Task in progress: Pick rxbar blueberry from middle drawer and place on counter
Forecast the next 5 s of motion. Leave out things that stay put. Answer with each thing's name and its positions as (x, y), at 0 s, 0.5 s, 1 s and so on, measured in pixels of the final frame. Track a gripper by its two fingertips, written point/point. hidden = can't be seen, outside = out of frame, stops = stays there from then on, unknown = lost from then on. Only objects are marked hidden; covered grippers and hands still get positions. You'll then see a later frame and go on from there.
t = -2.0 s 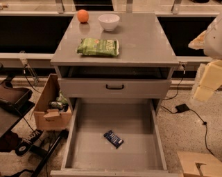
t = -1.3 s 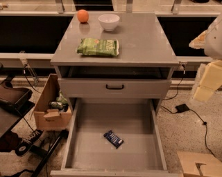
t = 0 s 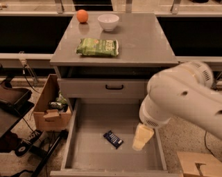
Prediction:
robot gripper with yellow fingers: (136, 148)/(148, 100) (128, 152)/(141, 109) (122, 158)/(136, 118) (117, 157)/(131, 123) (113, 157)/(126, 129) (108, 154)/(122, 129) (104, 151)/(119, 129) (106, 151)/(118, 132) (107, 150)/(117, 134) (109, 148)/(116, 136) (111, 144)/(115, 139)

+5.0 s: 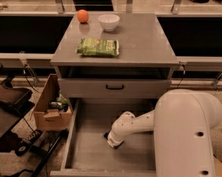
blue rxbar snack bar: (113, 140) (112, 141) (112, 141) (119, 135) (131, 117) (142, 96) (151, 76) (152, 69) (156, 48) (150, 37) (141, 41)
robot gripper with yellow fingers: (111, 144)/(115, 139) (110, 145)/(114, 140) (110, 146)/(114, 140) (118, 140)/(121, 133) (129, 121)/(133, 114) (140, 100)/(144, 93) (147, 81)/(152, 73) (148, 74)/(153, 66) (153, 53)/(157, 45) (147, 41)/(151, 35) (139, 44)/(142, 38)

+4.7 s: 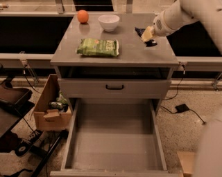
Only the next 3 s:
blue rxbar snack bar: (146, 37) (138, 43) (136, 46) (136, 46) (141, 45) (147, 43) (147, 43)
robot gripper with yellow fingers: (144, 40)/(147, 34) (136, 45)/(140, 40) (134, 47)/(138, 42) (134, 48)/(138, 42) (129, 48)/(142, 35) (127, 42)/(150, 22) (140, 25)/(164, 2)

